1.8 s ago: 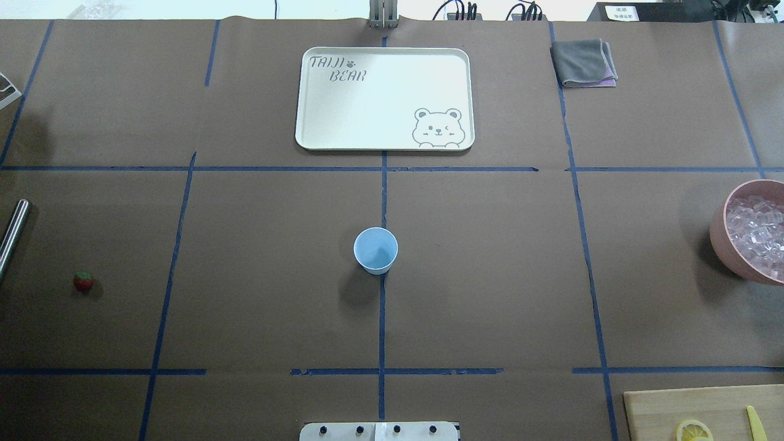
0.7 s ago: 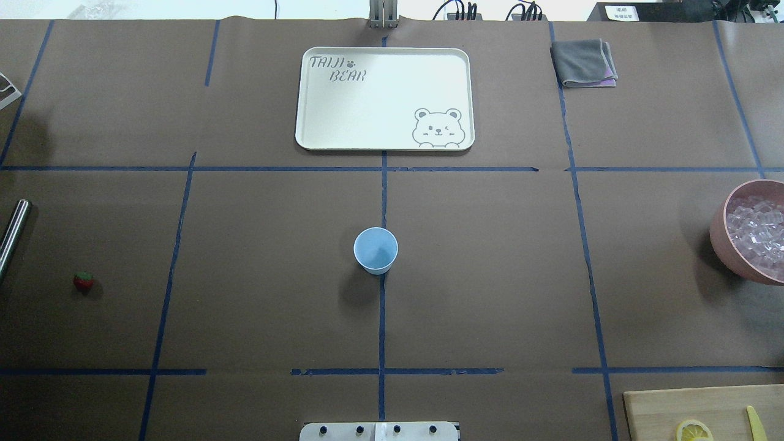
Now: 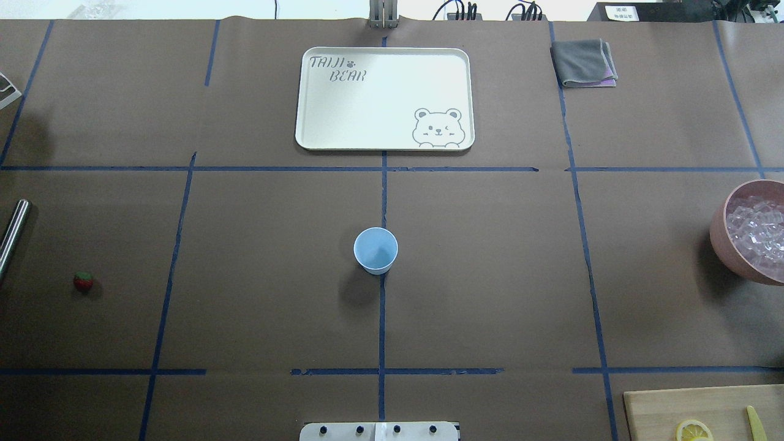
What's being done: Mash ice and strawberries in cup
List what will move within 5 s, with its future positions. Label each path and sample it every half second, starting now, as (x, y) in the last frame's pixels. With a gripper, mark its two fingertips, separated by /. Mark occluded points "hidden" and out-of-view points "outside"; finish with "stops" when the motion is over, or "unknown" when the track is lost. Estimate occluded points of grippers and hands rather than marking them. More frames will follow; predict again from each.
clear ice cube: (761, 222) (761, 222) (761, 222) (761, 221) (762, 219) (763, 217) (736, 210) (673, 197) (610, 185) (499, 200) (405, 215)
robot's right gripper: (774, 230)/outside (747, 235)/outside (741, 243)/(781, 238) (740, 248)/(777, 243) (740, 247)/(766, 243) (744, 244)/(757, 242) (744, 215)/(757, 213) (705, 196)/(718, 194) (599, 201)/(611, 200) (481, 213)/(495, 213) (389, 232)/(403, 233)

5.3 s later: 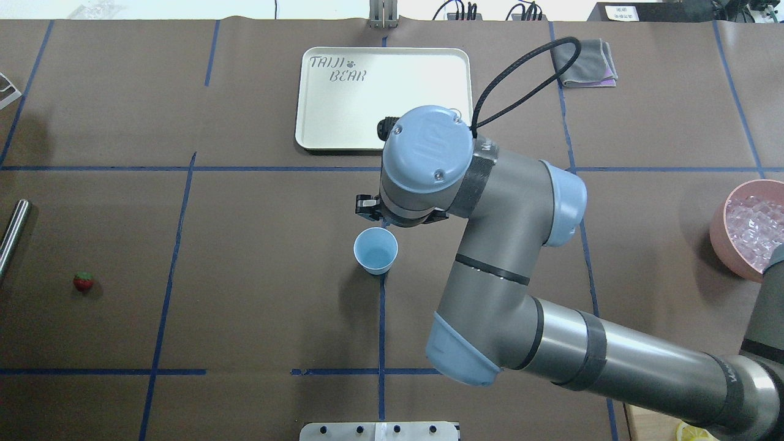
clear ice cube: (385, 223) hidden hidden (368, 258) stops
robot's right gripper: (373, 247)/(387, 248) (368, 260)/(382, 261) (355, 264)/(393, 266) (361, 239)/(410, 243) (459, 206)/(509, 202) (617, 192)/(661, 178) (735, 226)/(773, 206) (759, 248)/outside (762, 255)/outside (755, 260)/(782, 241) (757, 271)/(781, 254)

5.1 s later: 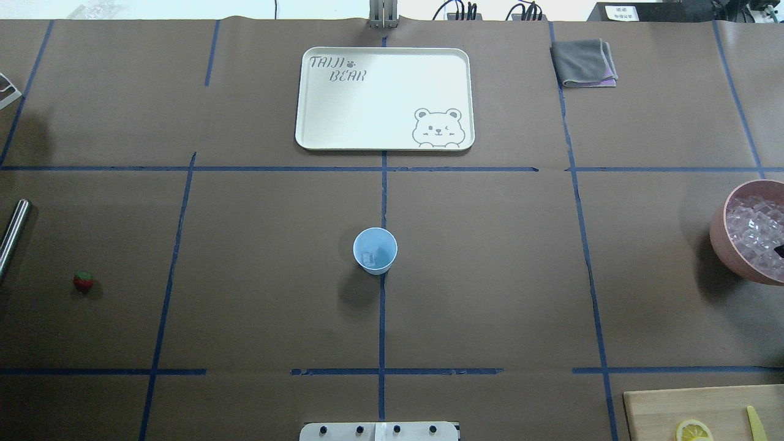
clear ice cube: (778, 252) (779, 246) (758, 234) (692, 211) (626, 189) (502, 202) (423, 228) (387, 244) hidden (376, 258) (376, 258)
robot's right gripper: (759, 274)/(782, 258) (765, 272)/(772, 266) (768, 257)/(777, 252) (729, 220)/(741, 219) (600, 203)/(613, 205) (488, 220)/(501, 221) (396, 249)/(409, 251) (367, 261)/(380, 263) (363, 265)/(376, 268) (346, 261)/(392, 268) (368, 238)/(419, 243)

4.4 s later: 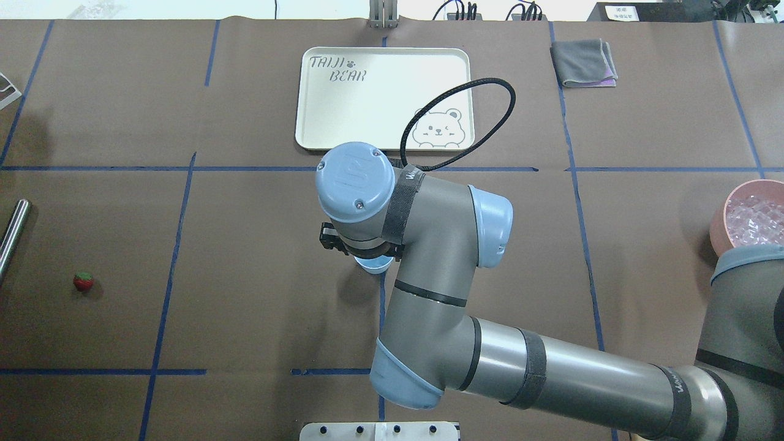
robot's right gripper: (348, 262)/(389, 268) (361, 242)/(411, 248) (468, 218)/(520, 218) (611, 223)/(659, 213) (721, 243)/(760, 223) (751, 259)/(783, 235) (763, 276)/outside (757, 271)/outside (736, 272)/(764, 256) (738, 276)/(765, 260) (740, 277)/(765, 262)

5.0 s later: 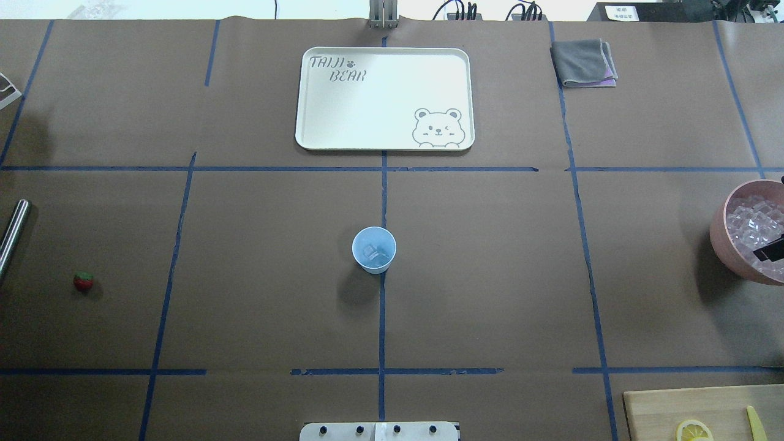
clear ice cube: (760, 257) (760, 257) (760, 257) (761, 257) (767, 247) (780, 221) (701, 189) (578, 202) (448, 221) (421, 231) (401, 241)
robot's right gripper: (740, 276)/(765, 262) (739, 277)/(763, 263) (740, 277)/(763, 263) (746, 276)/(756, 270) (750, 269)/(761, 263) (765, 241)/(778, 237) (690, 205)/(705, 205) (556, 202)/(571, 203) (436, 230)/(451, 233) (367, 241)/(382, 245) (366, 250)/(380, 253)

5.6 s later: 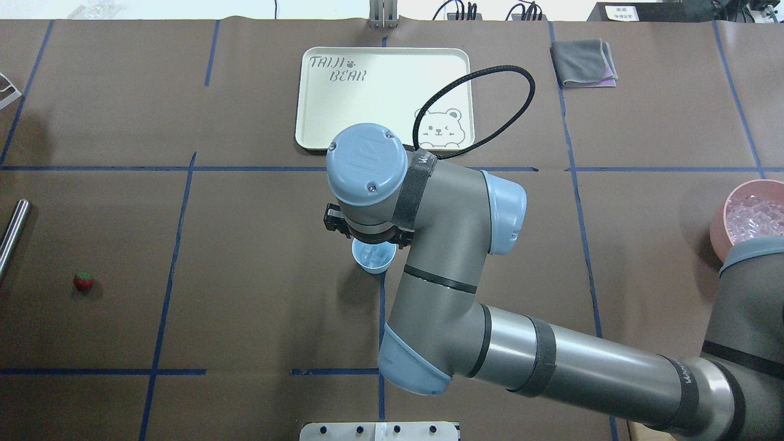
robot's left gripper: outside outside outside outside outside outside outside outside outside/(3, 193) outside/(46, 234) (34, 256)/(82, 263)
robot's right gripper: (352, 246)/(393, 256) (389, 204)/(440, 212) (526, 154)/(578, 152) (689, 167)/(733, 151) outside outside outside stops

